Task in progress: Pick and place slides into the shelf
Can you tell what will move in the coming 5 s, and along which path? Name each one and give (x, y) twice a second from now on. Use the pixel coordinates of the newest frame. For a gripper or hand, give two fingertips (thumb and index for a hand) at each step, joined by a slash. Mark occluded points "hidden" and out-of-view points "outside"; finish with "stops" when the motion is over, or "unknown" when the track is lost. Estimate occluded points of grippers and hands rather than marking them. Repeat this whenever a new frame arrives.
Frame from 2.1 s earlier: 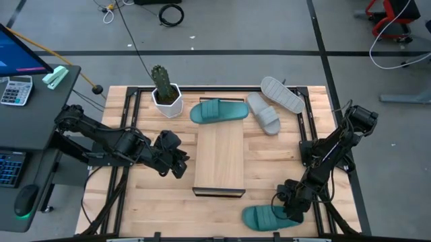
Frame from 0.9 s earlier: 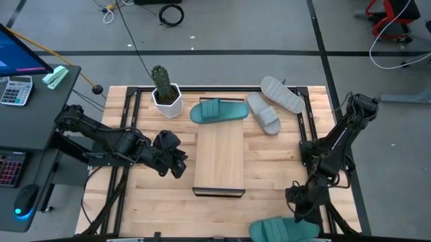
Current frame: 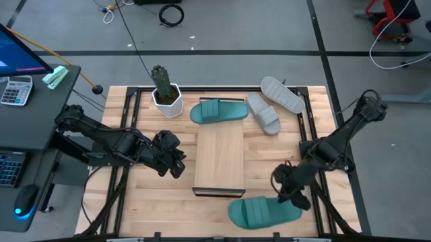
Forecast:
teal slide sandal: (265, 212) (248, 188) (238, 164) (229, 152) (221, 141) (220, 139) (220, 137) (217, 137) (217, 134) (218, 132) (218, 131)
robot's right gripper: (278, 202)/(278, 201) (263, 182)/(262, 181) (252, 161)/(252, 160) (244, 147)/(244, 146) (235, 135)/(235, 134) (237, 132)/(237, 131) (234, 131)/(234, 130) (231, 130)/(231, 129) (231, 126)/(231, 125) stops

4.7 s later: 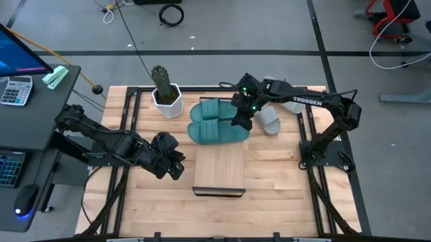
robot's left gripper: (183, 155)/(185, 158) (183, 155)/(185, 158) (183, 155)/(185, 158) (183, 155)/(186, 158) (183, 155)/(186, 158) (183, 155)/(186, 158) (183, 155)/(186, 158) (191, 151)/(193, 153) (194, 145)/(196, 148) (197, 142)/(199, 144) (197, 142)/(199, 145)
robot's right gripper: (231, 123)/(231, 123) (231, 122)/(231, 121) (232, 125)/(232, 123) (232, 125)/(232, 122) (232, 125)/(233, 121) (234, 119)/(236, 114) (254, 103)/(257, 99) (267, 104)/(270, 100) (279, 113)/(283, 110) (286, 123)/(291, 123) (281, 129)/(285, 130)

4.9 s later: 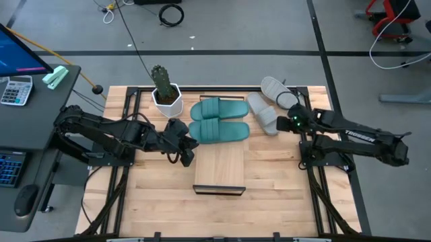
light grey slide sandal: (264, 114) (264, 114) (264, 114) (264, 114) (264, 114) (262, 112) (261, 110) (263, 104) (266, 93) (260, 75) (245, 69)
robot's left gripper: (197, 142)/(199, 145) (197, 142)/(199, 145) (197, 142)/(199, 145) (197, 142)/(199, 145) (197, 144)/(199, 146) (197, 145)/(198, 147) (197, 146)/(198, 148) (197, 147)/(198, 149) (197, 147)/(198, 149) (197, 147)/(198, 149) (196, 151)/(197, 153)
robot's right gripper: (282, 127)/(287, 128) (278, 132)/(282, 134) (275, 127)/(281, 132) (276, 127)/(281, 134) (273, 127)/(278, 133) (274, 125)/(276, 127) (272, 118)/(272, 120) (275, 111)/(276, 112) (281, 101)/(281, 102) (275, 89)/(275, 90) (263, 74)/(263, 74)

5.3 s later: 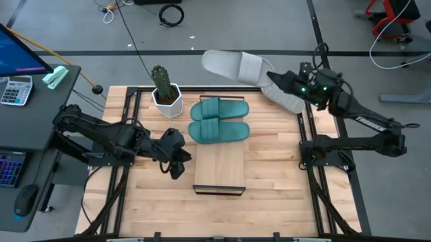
light grey slide sandal: (240, 69) (232, 99) (228, 125) (223, 143) (221, 152) (224, 156) (225, 155) (224, 156) stops
robot's right gripper: (266, 73)/(267, 73) (259, 99)/(260, 99) (256, 123)/(256, 123) (249, 142)/(250, 142) (248, 154)/(249, 154) (249, 155)/(250, 155) (251, 154)/(252, 154) (247, 157)/(248, 157) (247, 155)/(248, 155) stops

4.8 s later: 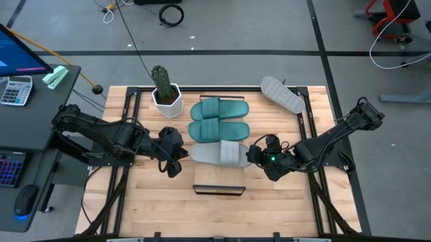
robot's right gripper: (246, 152)/(247, 152) (247, 151)/(248, 151) (246, 150)/(248, 151) (245, 152)/(249, 153) (245, 150)/(249, 152) (244, 149)/(249, 151) (244, 150)/(251, 152) (245, 150)/(253, 152) (259, 144)/(267, 147) (276, 125)/(284, 128) (281, 115)/(291, 115)

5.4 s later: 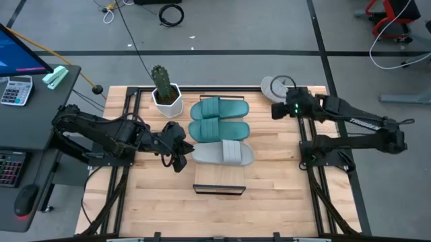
human hand: outside outside outside outside (295, 232)/(301, 226) (296, 232)/(302, 225) (294, 234)/(299, 226) (291, 236)/(295, 228) (287, 237)/(287, 229) (285, 238)/(283, 231) (288, 239)/(285, 232)
robot's right gripper: (274, 107)/(283, 106) (271, 96)/(280, 94) (274, 84)/(283, 83) (269, 77)/(277, 74) (281, 83)/(290, 80) (280, 85)/(288, 82) (277, 91)/(285, 88) (272, 95)/(279, 92) (270, 95)/(275, 93) (271, 93)/(273, 92) (269, 90)/(270, 90)

